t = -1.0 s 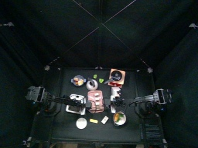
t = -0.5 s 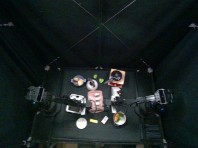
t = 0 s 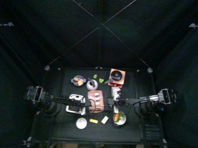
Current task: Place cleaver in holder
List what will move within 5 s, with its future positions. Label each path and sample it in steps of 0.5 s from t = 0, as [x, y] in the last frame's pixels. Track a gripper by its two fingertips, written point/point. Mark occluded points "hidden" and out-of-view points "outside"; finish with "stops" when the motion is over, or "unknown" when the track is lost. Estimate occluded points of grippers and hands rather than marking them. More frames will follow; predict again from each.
toy cleaver: [101, 106] [104, 106] [110, 102] [115, 99] [119, 97] [119, 96] [119, 96] [119, 96] [119, 96] [119, 96] [117, 95]
robot's left gripper: [92, 107]/[92, 113] [93, 106]/[92, 112] [93, 99]/[93, 106] [96, 94]/[97, 101] [96, 94]/[97, 101] [96, 94]/[96, 101] [96, 95]/[96, 101] [96, 95]/[96, 101] [95, 95]/[96, 101] [96, 95]/[96, 101] [99, 95]/[100, 101]
robot's right gripper: [107, 106]/[108, 105] [112, 106]/[112, 105] [118, 102]/[118, 101] [122, 99]/[123, 99] [123, 97]/[124, 96] [122, 97]/[123, 97] [121, 97]/[122, 97] [121, 97]/[122, 97] [122, 97]/[123, 97] [121, 96]/[122, 96] [119, 95]/[121, 95]

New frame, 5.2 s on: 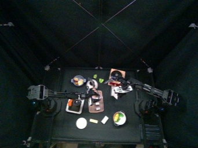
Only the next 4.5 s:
robot's left gripper: [100, 95]/[100, 101] [105, 92]/[107, 97] [110, 92]/[110, 93] [110, 91]/[111, 92] [112, 92]/[113, 94] [114, 95]/[115, 96] [114, 95]/[115, 97] [114, 96]/[115, 98] [111, 95]/[112, 96] [108, 95]/[109, 96]

